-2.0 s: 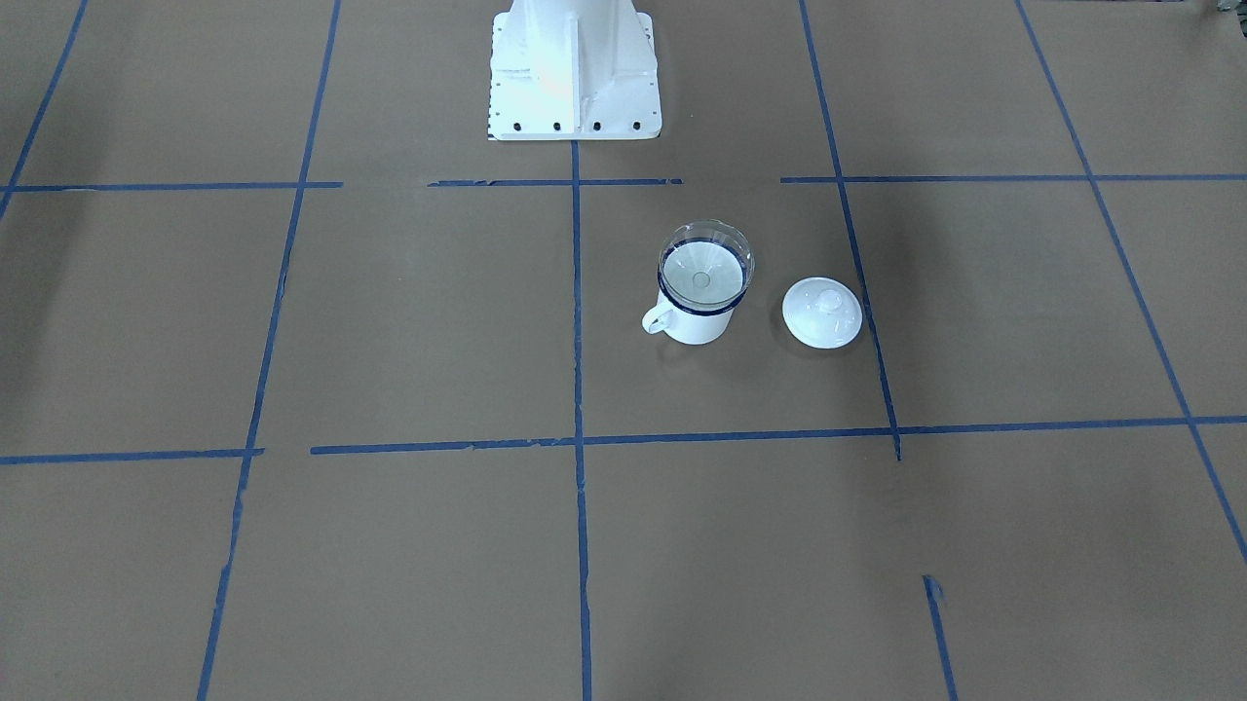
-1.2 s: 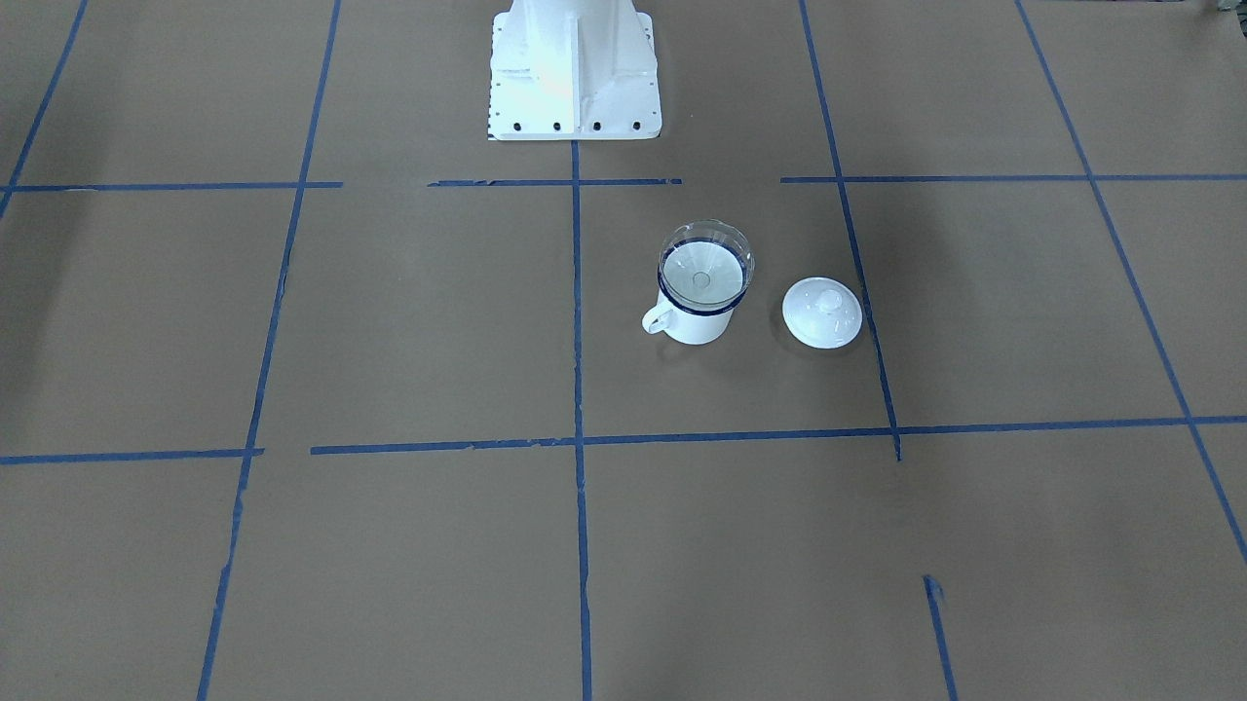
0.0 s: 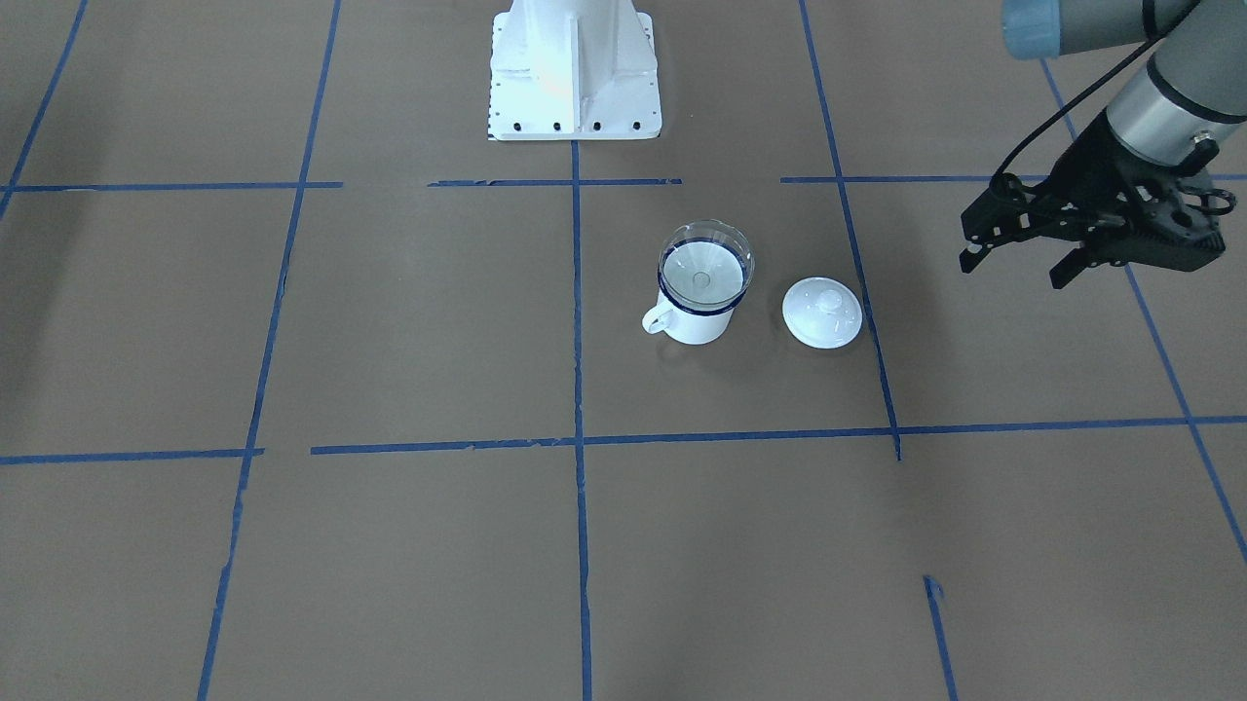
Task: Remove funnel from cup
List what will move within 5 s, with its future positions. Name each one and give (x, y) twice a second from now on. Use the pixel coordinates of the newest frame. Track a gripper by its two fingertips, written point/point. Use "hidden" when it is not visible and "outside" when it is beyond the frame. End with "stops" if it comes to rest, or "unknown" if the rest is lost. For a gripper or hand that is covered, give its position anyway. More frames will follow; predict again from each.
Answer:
clear plastic funnel: (703, 271) (703, 271) (703, 271) (704, 273) (705, 279) (706, 283) (725, 269) (744, 254) (773, 281) (815, 362) (854, 437)
robot's left gripper: (1053, 277)/(969, 262) (933, 285)/(853, 271) (815, 270)/(742, 265) (787, 282)/(727, 279) (764, 286)/(743, 285) (752, 284)/(748, 284) (747, 278)/(743, 277) (768, 255)/(765, 255) (826, 245)/(822, 245) (844, 317)/(840, 316) (927, 445)/(923, 444)

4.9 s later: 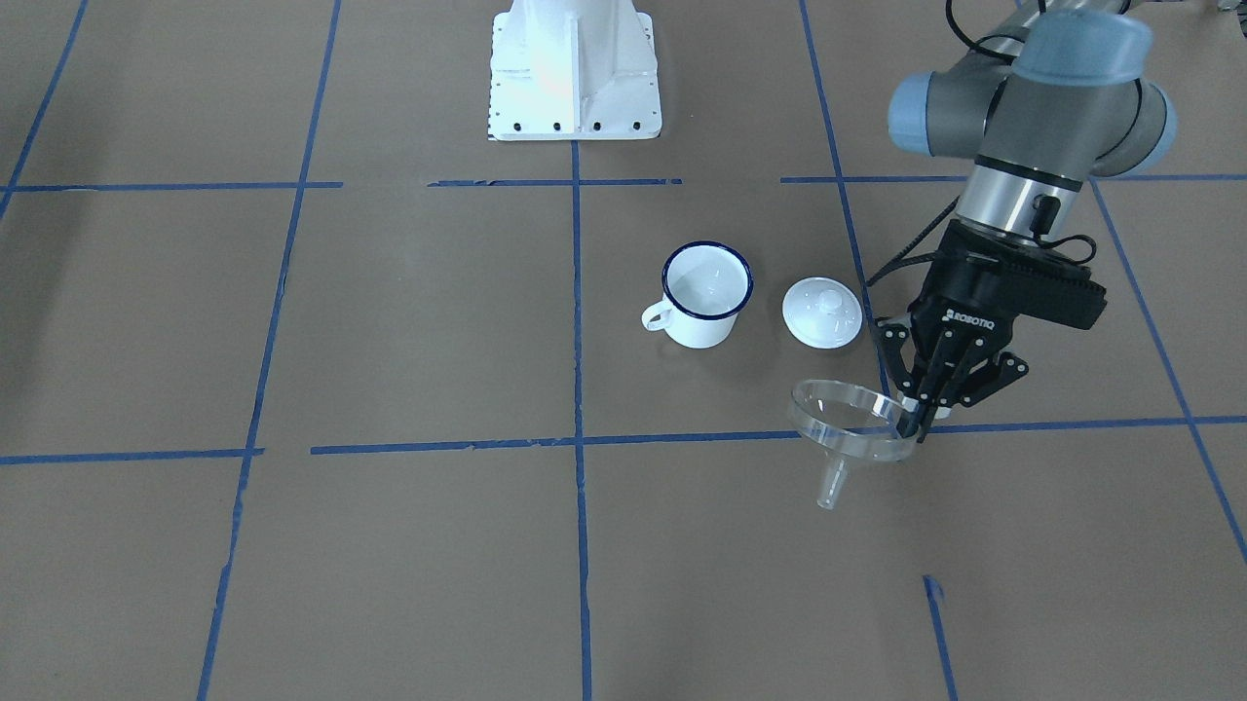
clear plastic funnel: (851, 432) (874, 474) (874, 492) (856, 490) (837, 489) (839, 492) (843, 495) (847, 495) (853, 495) (861, 497) (873, 499)
robot's left gripper: (916, 433)/(911, 432) (957, 485)/(953, 485) (910, 476)/(906, 476) (888, 473)/(884, 473) (888, 481)/(884, 481) (897, 485)/(881, 484) (931, 478)/(853, 473) (921, 471)/(837, 455) (948, 439)/(861, 415) (947, 392)/(867, 370) (929, 342)/(857, 336)

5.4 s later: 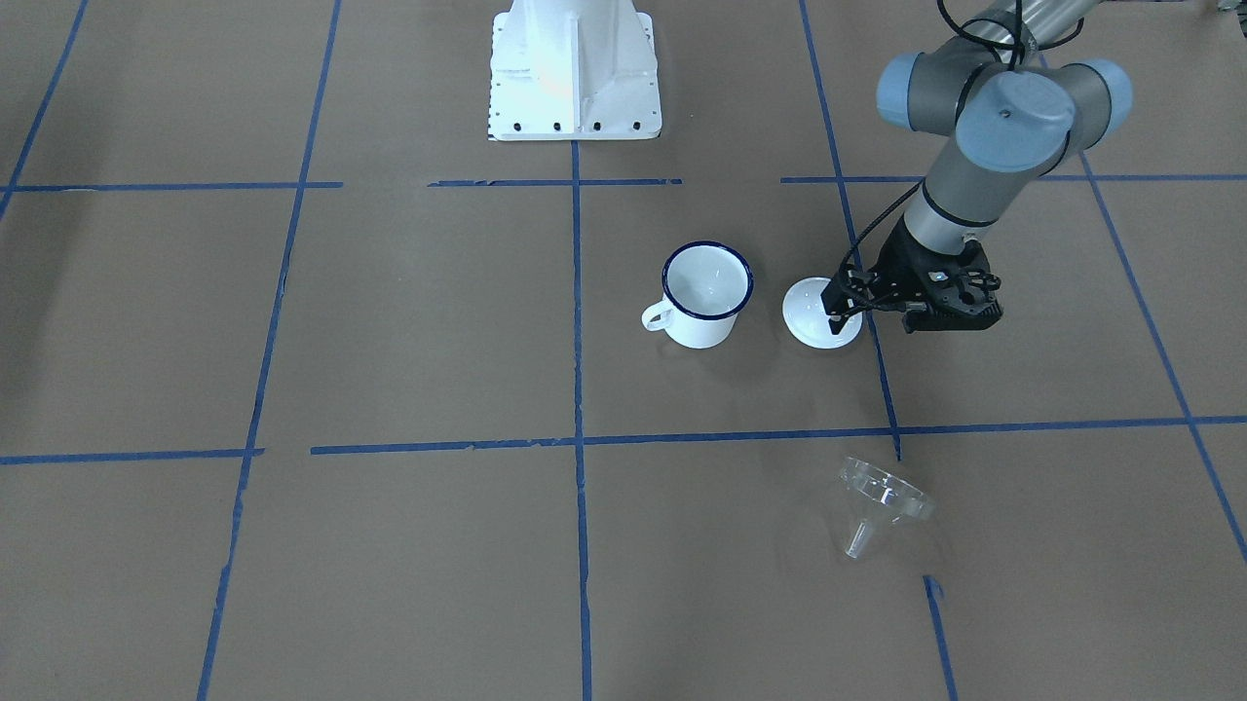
white round lid: (822, 312) (822, 312) (818, 312) (812, 314) (810, 314) (817, 305) (823, 297) (812, 278) (795, 262) (758, 270) (721, 277)
robot's left gripper: (899, 327)/(831, 327) (847, 306)/(786, 309) (831, 306)/(788, 308) (831, 307)/(793, 309) (828, 309)/(798, 310) (827, 309)/(802, 310) (840, 293)/(815, 294) (858, 259)/(830, 262) (799, 243)/(769, 246) (750, 251)/(722, 254) (736, 265)/(708, 268)

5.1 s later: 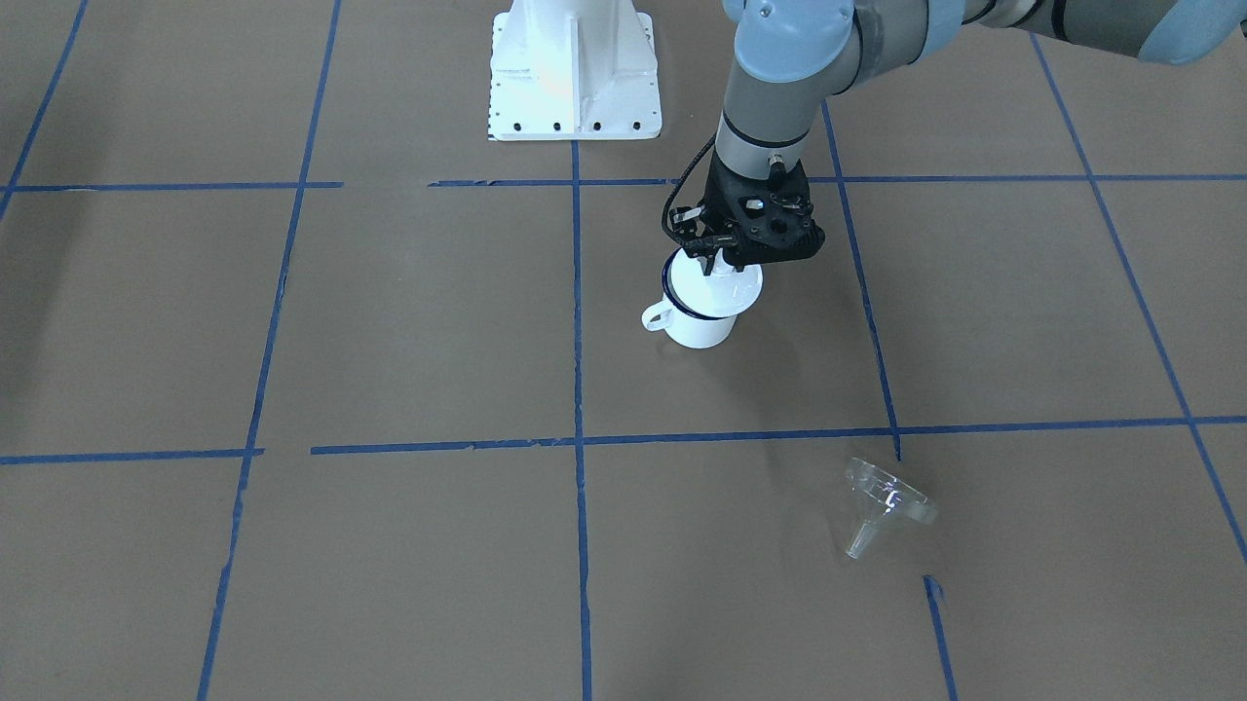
robot's left gripper: (736, 266)/(708, 269) (734, 270)/(707, 272) (733, 272)/(705, 275) (734, 273)/(706, 275) (732, 272)/(705, 275) (730, 270)/(703, 273) (730, 270)/(703, 272) (740, 266)/(692, 270) (752, 260)/(679, 265) (740, 273)/(668, 276) (733, 275)/(661, 277)

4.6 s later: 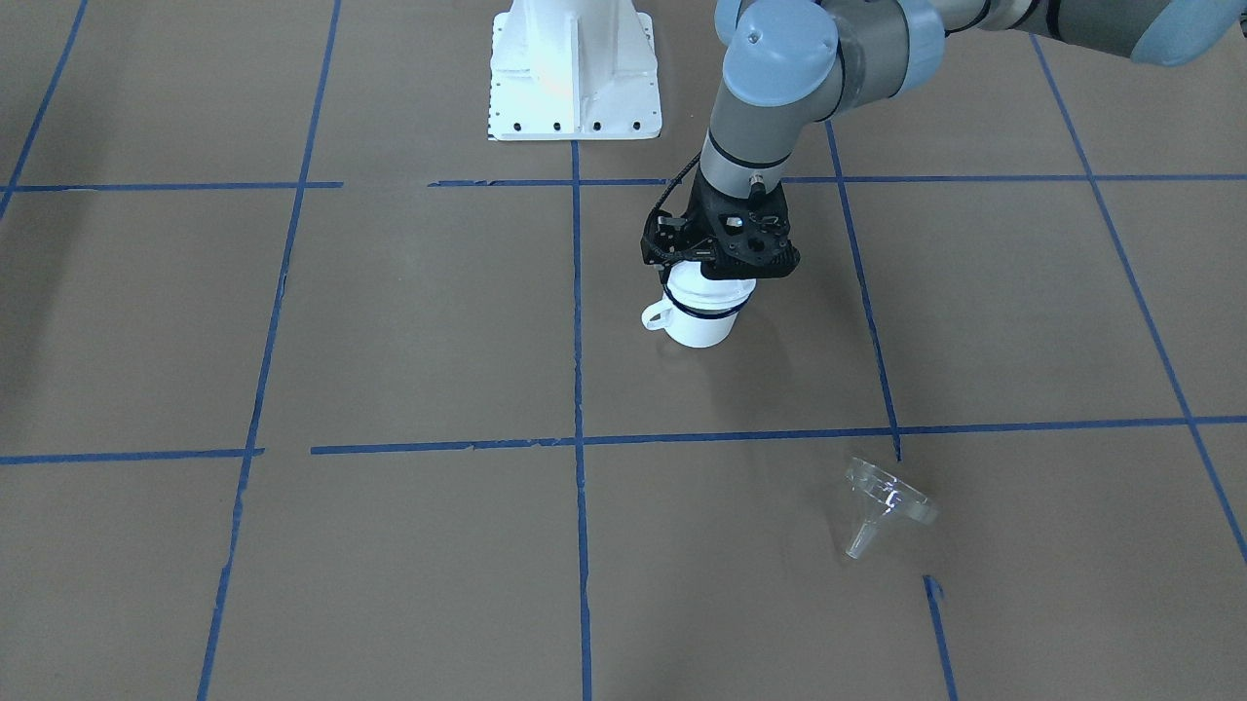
robot's left gripper: (738, 275)/(666, 278) (731, 276)/(659, 277) (725, 285)/(653, 285) (722, 289)/(650, 289) (719, 289)/(648, 288) (724, 282)/(651, 281) (740, 258)/(666, 259) (739, 252)/(666, 253) (731, 245)/(660, 246) stops

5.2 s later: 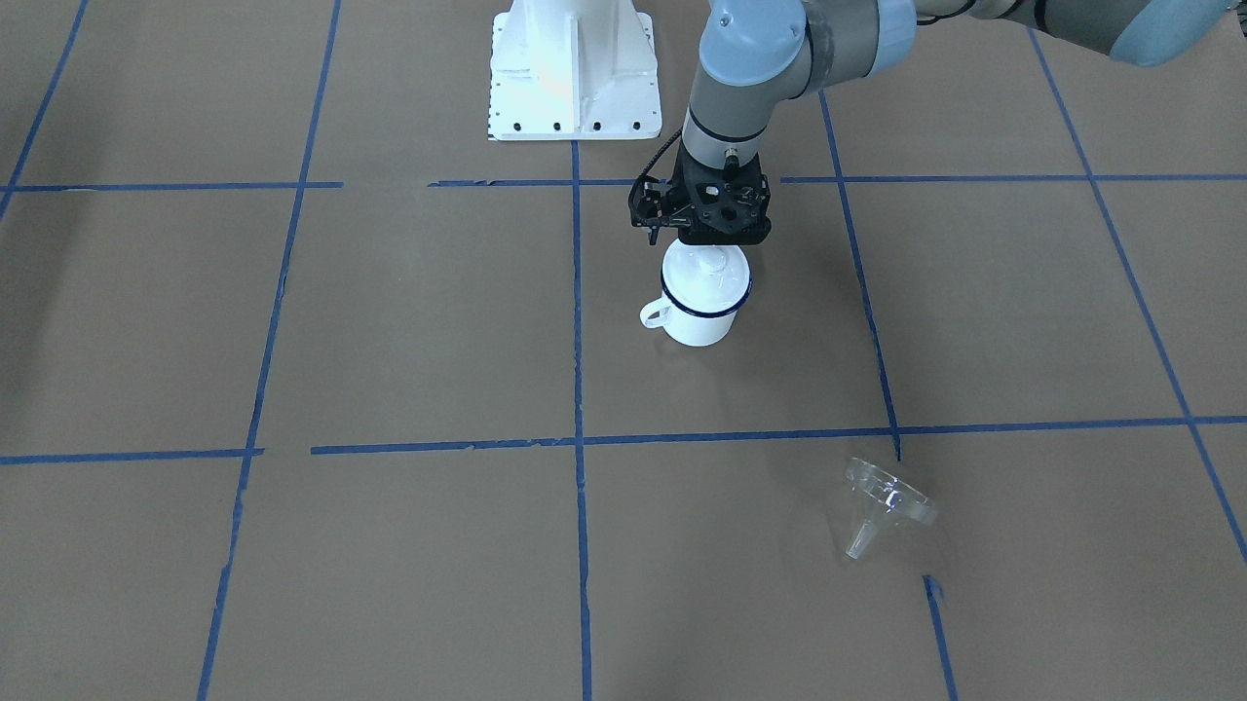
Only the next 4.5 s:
robot's left gripper: (723, 240)/(654, 241) (721, 239)/(652, 239) (716, 232)/(646, 230) (697, 219)/(626, 215) (684, 232)/(614, 227) (684, 246)/(615, 242) (685, 247)/(615, 243) (698, 224)/(626, 214) (810, 256)/(731, 239) (1041, 297)/(957, 280)

